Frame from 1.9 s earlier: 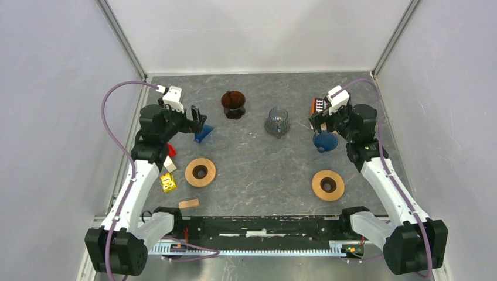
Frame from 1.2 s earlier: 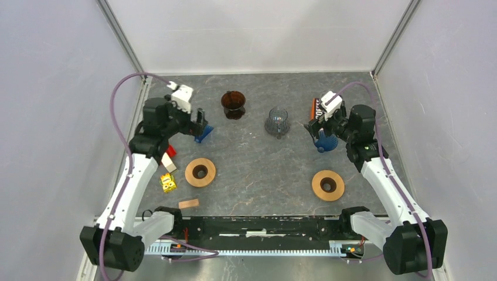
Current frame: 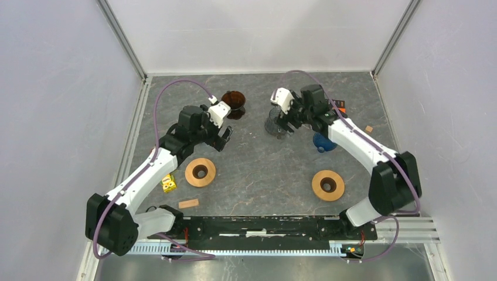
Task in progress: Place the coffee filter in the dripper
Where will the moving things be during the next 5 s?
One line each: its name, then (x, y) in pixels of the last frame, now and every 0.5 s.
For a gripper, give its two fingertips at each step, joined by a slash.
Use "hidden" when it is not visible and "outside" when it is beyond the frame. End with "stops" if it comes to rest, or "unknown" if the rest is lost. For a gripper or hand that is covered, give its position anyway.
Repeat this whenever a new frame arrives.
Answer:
glass carafe: (277, 123) (277, 123) (277, 123) (275, 137) (266, 158) stops
robot's left gripper: (213, 124)/(229, 137) (208, 121)/(225, 134) (206, 120)/(224, 132) (202, 117)/(220, 129) (189, 112)/(209, 119) (189, 111)/(210, 118) (194, 114)/(213, 123) (198, 114)/(217, 123) (199, 119)/(217, 129) (201, 122)/(219, 132) (194, 142)/(206, 154)
robot's right gripper: (279, 126)/(288, 109) (269, 125)/(275, 113) (271, 124)/(274, 118) (273, 139)/(273, 139) (263, 164)/(263, 164) (266, 172)/(265, 154) (293, 142)/(301, 125) (309, 131)/(323, 118) (316, 125)/(330, 113) (319, 131)/(331, 121) (315, 145)/(324, 133)

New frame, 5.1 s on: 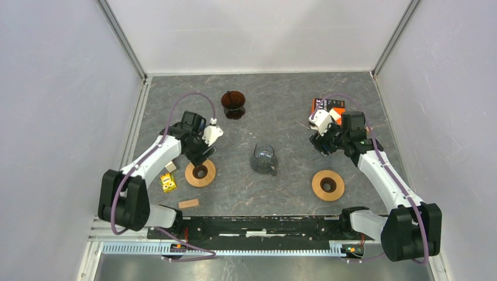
wooden ring holder: (200, 172) (204, 168) (207, 163) (238, 144) (260, 142) (263, 148) stops
robot's left gripper: (191, 151)/(201, 163) (190, 163)/(198, 174) (197, 160)/(202, 166) (236, 125)/(240, 132) (255, 136)/(259, 142) (257, 140)/(261, 146) (257, 140)/(262, 147) (257, 141)/(262, 148) (257, 140)/(263, 149) (255, 129)/(263, 141) (224, 122)/(235, 131)
robot's right gripper: (314, 147)/(324, 134) (314, 149)/(324, 137) (314, 150)/(324, 138) (314, 150)/(324, 138) (317, 148)/(327, 136) (317, 148)/(327, 136) (317, 149)/(327, 136) (317, 148)/(327, 136) (317, 148)/(327, 136) (327, 135)/(340, 124) (327, 136)/(337, 127)

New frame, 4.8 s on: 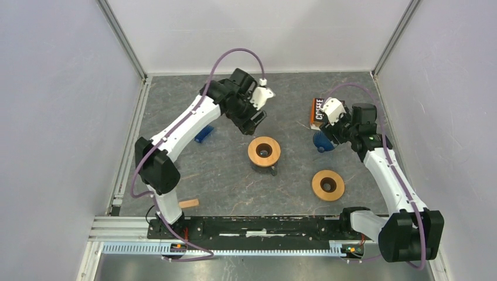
blue ribbed cone dripper: (325, 141) (328, 144) (330, 146) (324, 144) (317, 141) (315, 141) (313, 141) (308, 143) (296, 126) (286, 116) (284, 114)
robot's left gripper: (243, 121)/(252, 133) (221, 124)/(232, 133) (222, 122)/(233, 131) (223, 122)/(234, 131) (223, 122)/(234, 131) (223, 121)/(234, 131) (223, 122)/(234, 131) (224, 122)/(234, 131) (246, 117)/(255, 126) (264, 110)/(275, 115) (273, 108)/(281, 112)
robot's right gripper: (328, 134)/(340, 123) (328, 142)/(336, 136) (327, 143)/(334, 138) (325, 142)/(332, 136) (324, 142)/(335, 130) (326, 135)/(332, 120) (319, 136)/(321, 128) (314, 136)/(314, 136) (308, 119)/(308, 119) (297, 108)/(297, 108) (294, 110)/(294, 110)

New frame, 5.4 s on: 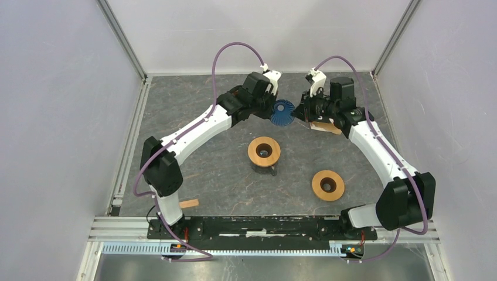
blue ribbed cone dripper: (283, 113) (277, 122) (271, 129) (269, 135) (267, 140) stops
robot's left gripper: (274, 112)/(274, 112) (271, 119)/(271, 119) (263, 130)/(263, 130) (260, 134)/(260, 134) (257, 139)/(257, 139) (255, 140)/(257, 141) (258, 133)/(261, 135) (257, 128)/(261, 130) (258, 126)/(261, 128) (257, 126)/(260, 128) (258, 130)/(261, 132)
robot's right gripper: (291, 113)/(293, 112) (297, 130)/(301, 112) (280, 155)/(276, 137) (273, 152)/(270, 143) (265, 152)/(265, 152) stops

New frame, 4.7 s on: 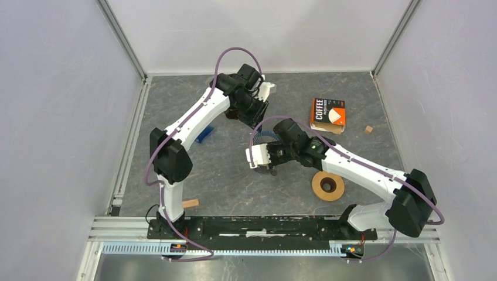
robot's left gripper: (257, 129)/(260, 131) (258, 129)/(262, 131) (258, 128)/(262, 131) (257, 128)/(262, 131) (256, 136)/(260, 138) (259, 139)/(259, 139) (259, 139)/(259, 139) (259, 140)/(259, 140) (259, 140)/(259, 140) (260, 141)/(261, 141) (257, 142)/(259, 144)

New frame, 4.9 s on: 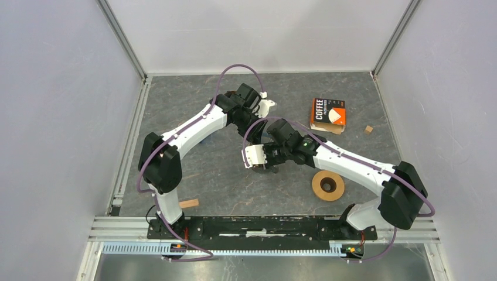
robot's left gripper: (257, 142)/(259, 144) (257, 134)/(261, 138) (240, 115)/(253, 122) (225, 104)/(240, 112) (225, 107)/(239, 114) stops
robot's right gripper: (265, 160)/(264, 153) (268, 163)/(265, 150) (281, 141)/(284, 123) (323, 129)/(331, 119) (327, 136)/(335, 126) (329, 135)/(337, 126) (330, 130)/(334, 125) (332, 129)/(332, 129) (329, 133)/(329, 133) (325, 137)/(331, 130) (327, 133)/(333, 126)

